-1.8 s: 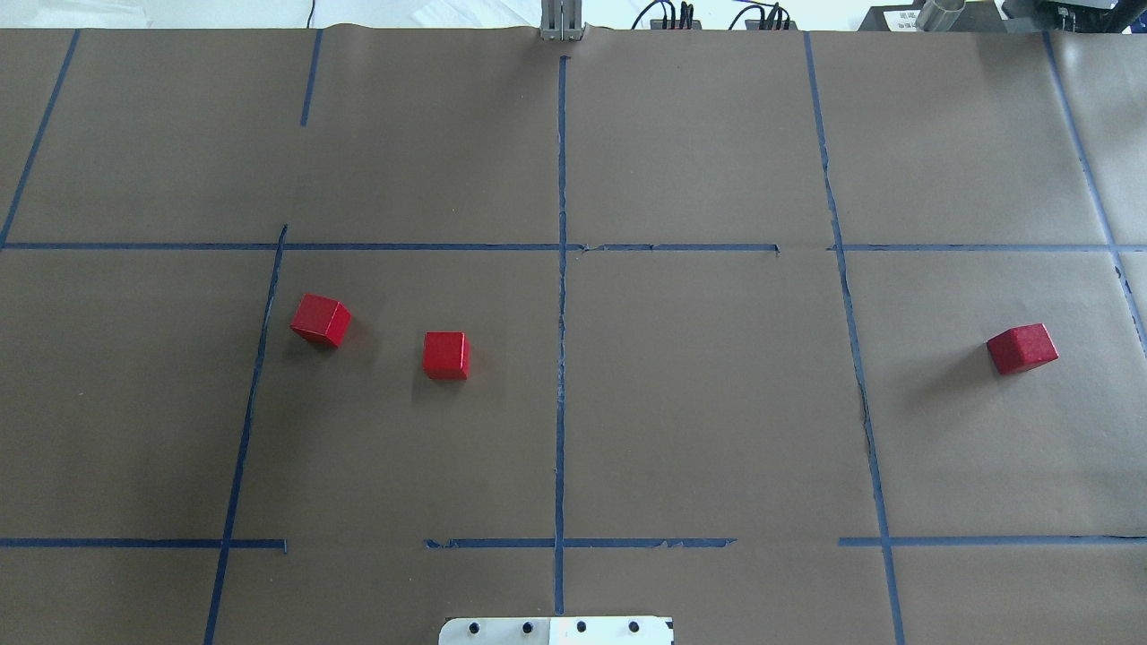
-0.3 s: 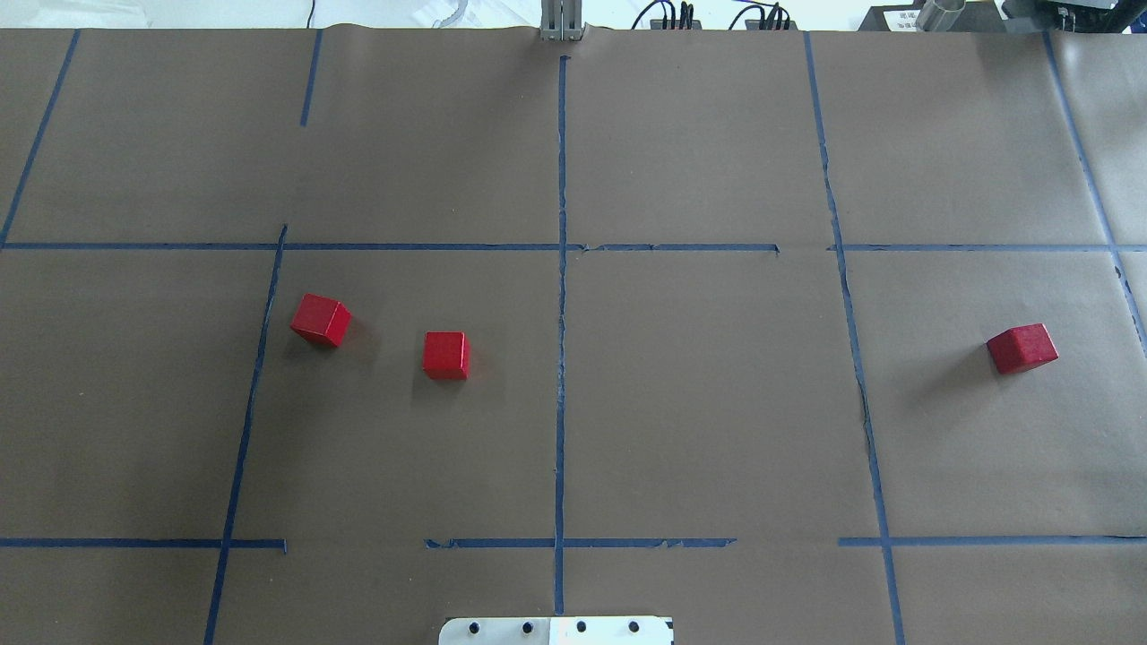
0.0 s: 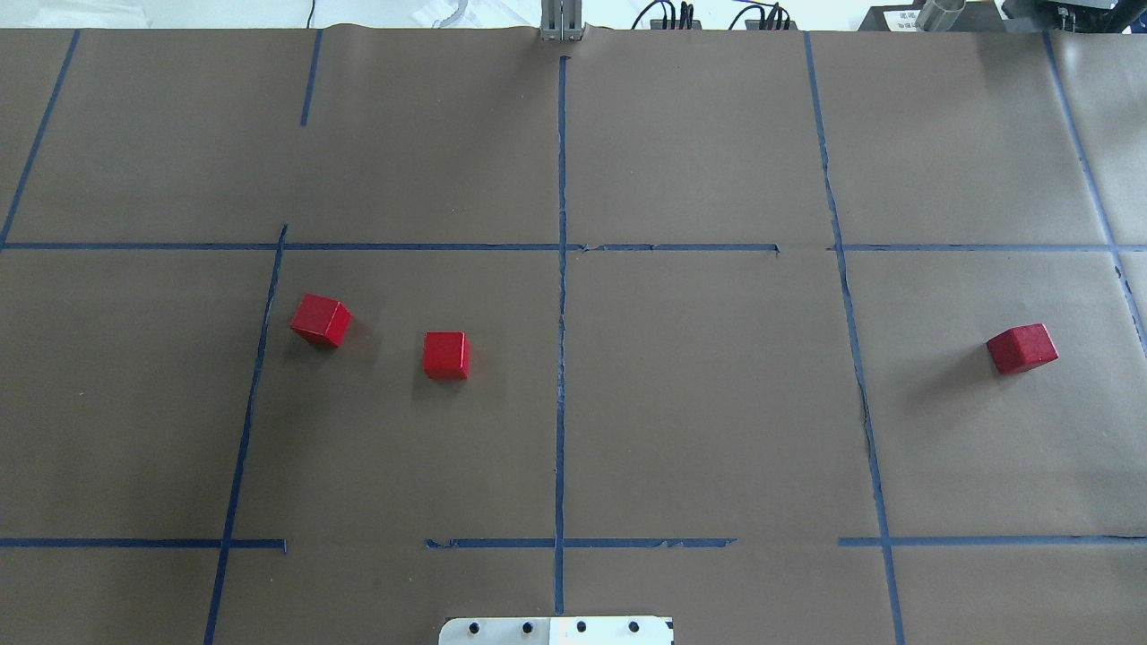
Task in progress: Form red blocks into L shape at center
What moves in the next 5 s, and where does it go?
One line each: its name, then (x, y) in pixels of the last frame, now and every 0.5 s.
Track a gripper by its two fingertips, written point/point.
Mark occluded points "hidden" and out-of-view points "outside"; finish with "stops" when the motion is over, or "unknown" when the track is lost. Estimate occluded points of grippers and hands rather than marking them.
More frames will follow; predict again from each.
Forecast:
red cube: (1022, 348) (1022, 348) (1022, 348) (1022, 348) (1022, 348) (1022, 348) (1018, 348) (984, 342) (867, 333) (732, 346) (604, 358)
robot's right gripper: outside outside (1069, 315)/(1129, 300) (1022, 327)/(1084, 310) (1010, 336)/(1071, 318) (1006, 348)/(1067, 331) (1004, 347)/(1060, 331) (960, 320)/(995, 310) (839, 327)/(874, 319) (687, 339)/(729, 338) (586, 346)/(628, 348)

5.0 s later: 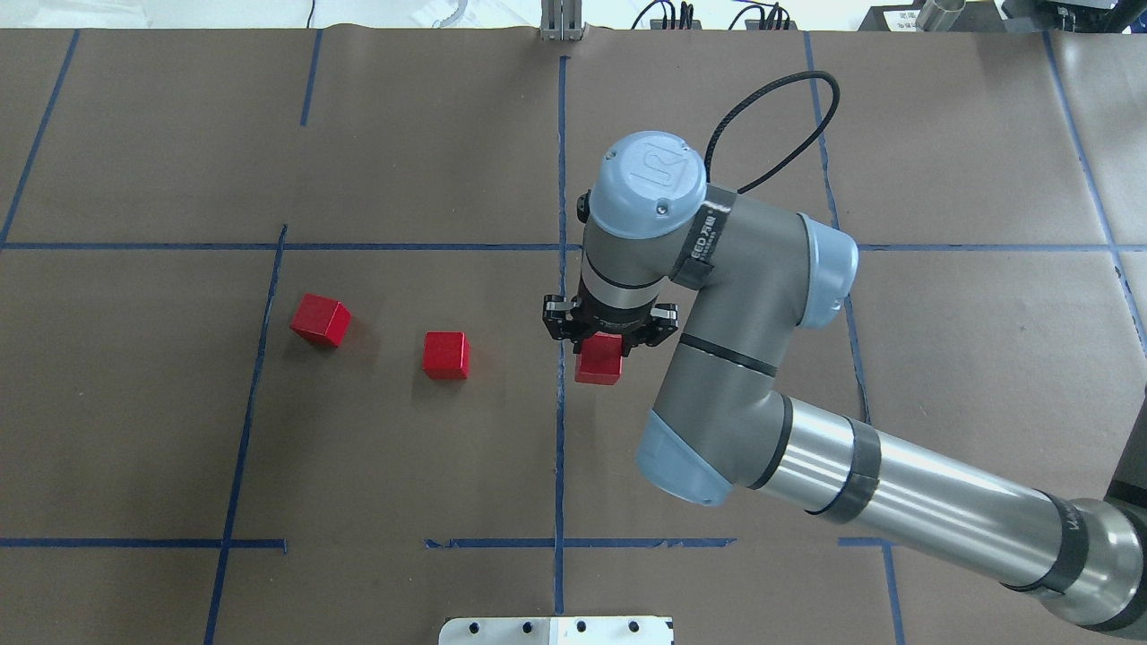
red cube: (599, 358) (575, 369) (560, 377) stops
robot's left gripper: outside outside outside outside outside outside (146, 285)/(210, 287) (330, 331)/(396, 330) (387, 349)/(454, 346) (399, 348)/(464, 342) (414, 356)/(467, 353)
robot's right gripper: (583, 346)/(625, 349) (546, 351)/(586, 354) (543, 366)/(583, 369) (543, 368)/(588, 371) (526, 350)/(596, 356) (595, 303)/(670, 313) (708, 289)/(784, 304) (766, 281)/(842, 296) (780, 284)/(856, 300) (794, 289)/(871, 306) (795, 292)/(871, 309)

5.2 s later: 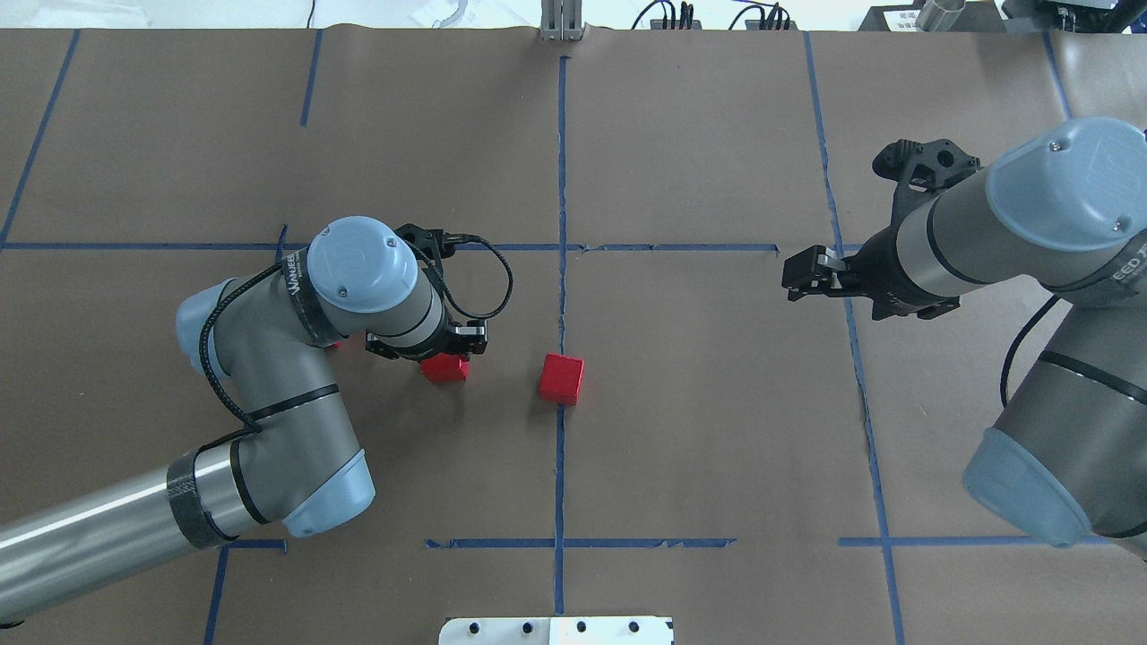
red cube: (444, 358) (487, 335) (530, 322) (550, 328) (559, 336) (562, 341) stops
robot's left gripper: (423, 358)/(468, 356) (466, 339)/(505, 336) (512, 319)/(551, 317) (531, 331)/(569, 328) (542, 339)/(581, 337) (546, 348)/(584, 346) (544, 350)/(582, 347) (541, 350)/(579, 348) (536, 351)/(578, 349) (529, 345)/(596, 341) (467, 290)/(538, 286)

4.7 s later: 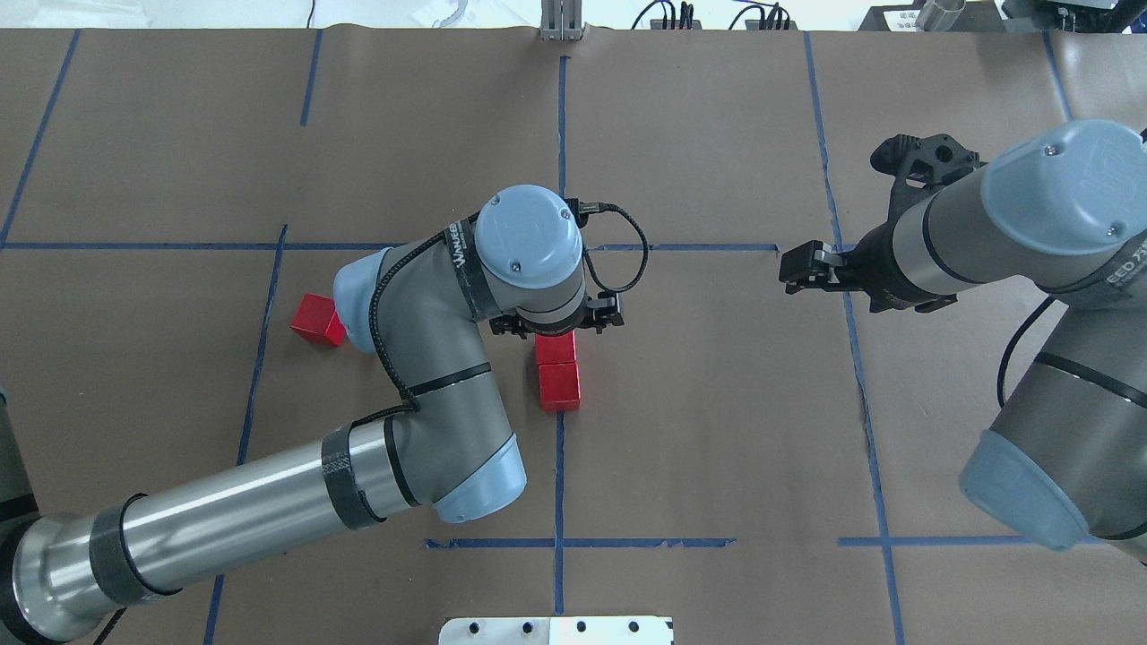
red cube: (321, 321) hidden (321, 321) (321, 321) (321, 321) (321, 321) (321, 322) (330, 317) (356, 301) (389, 299) (437, 328)
robot's left gripper: (524, 330)/(592, 325) (416, 269)/(487, 271) (304, 273)/(372, 286) (279, 290)/(345, 301) (277, 297)/(343, 306) (283, 302)/(347, 311) (291, 314)/(353, 324) (312, 323)/(351, 330) (340, 304)/(379, 303) (395, 325)/(429, 303) (437, 365)/(459, 330)
robot's right gripper: (793, 286)/(869, 303) (809, 293)/(887, 309) (812, 298)/(890, 314) (808, 306)/(885, 322) (801, 313)/(877, 328) stops

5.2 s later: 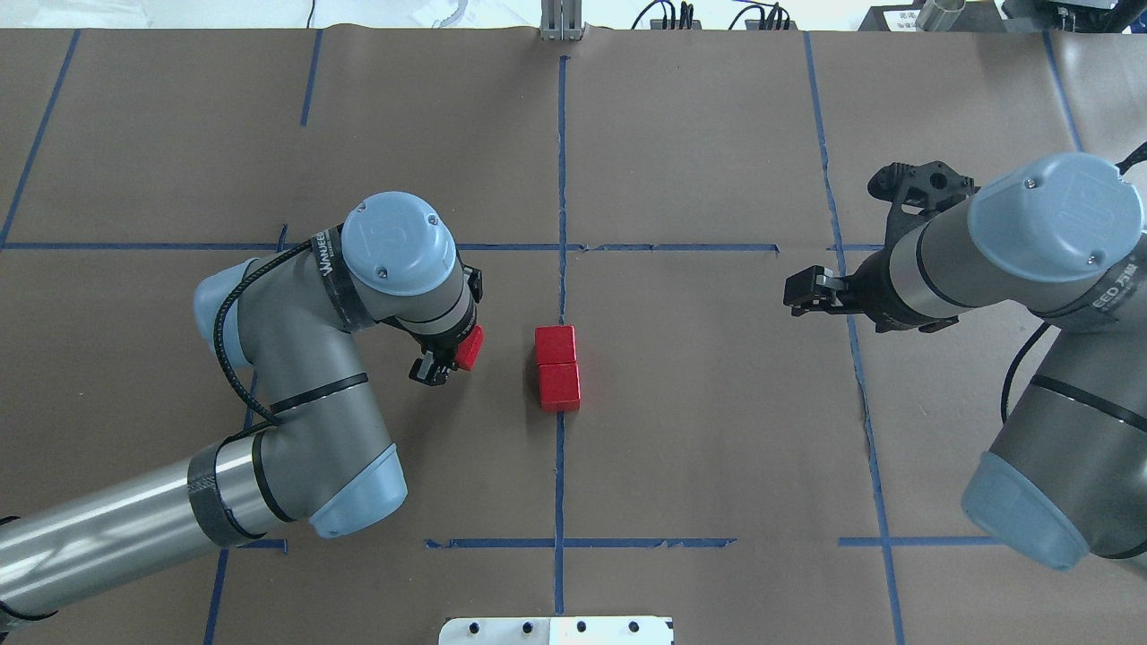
red cube: (459, 344) (483, 341) (496, 347) (505, 350) (510, 351) (514, 352) stops
robot's left gripper: (455, 365)/(470, 328) (484, 362)/(485, 323) (500, 371)/(499, 333) (510, 372)/(508, 334) (520, 375)/(518, 337) (523, 379)/(520, 341) (526, 378)/(523, 337) (529, 386)/(525, 322) (524, 370)/(526, 304) (451, 344)/(475, 274) (288, 328)/(343, 271)
robot's right gripper: (798, 308)/(874, 323) (796, 311)/(873, 325) (795, 311)/(871, 325) (792, 310)/(868, 324) (790, 309)/(867, 323) (790, 309)/(866, 323) (790, 309)/(866, 323) (790, 310)/(866, 324) (790, 308)/(867, 323) (827, 279)/(904, 296) (909, 235)/(986, 250)

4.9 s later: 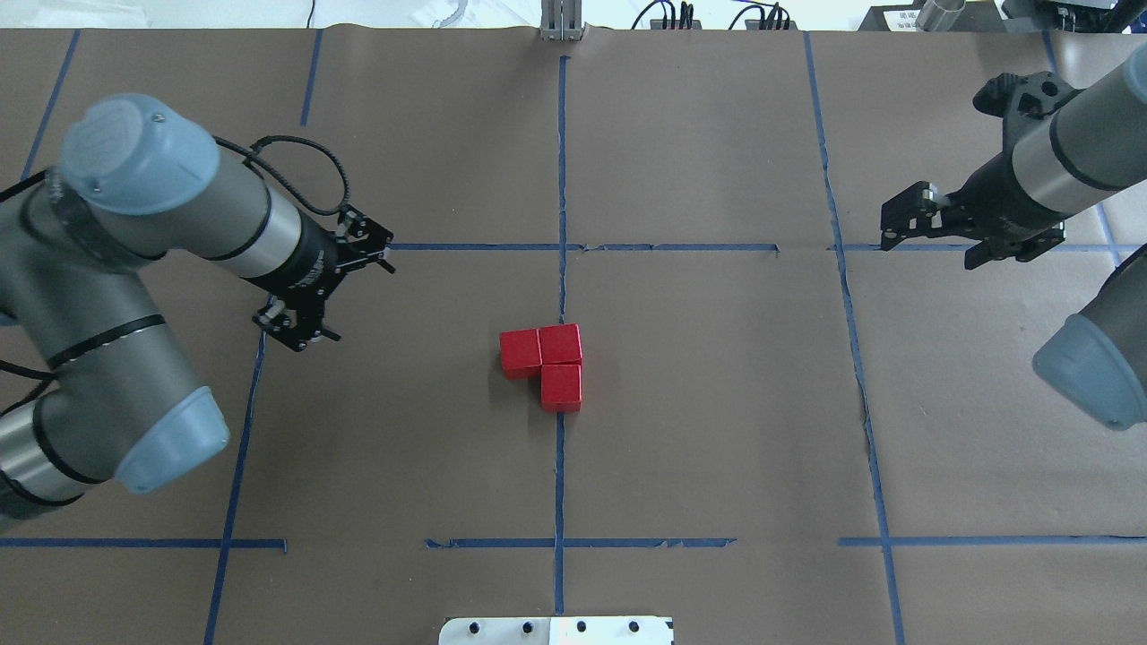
robot's left gripper: (343, 333)/(390, 271) (145, 303)/(216, 263) outside/(29, 245) outside outside outside outside outside outside outside outside
robot's right gripper: (884, 246)/(961, 263) (978, 213)/(1054, 224) (1098, 224)/outside outside outside outside outside outside outside outside outside

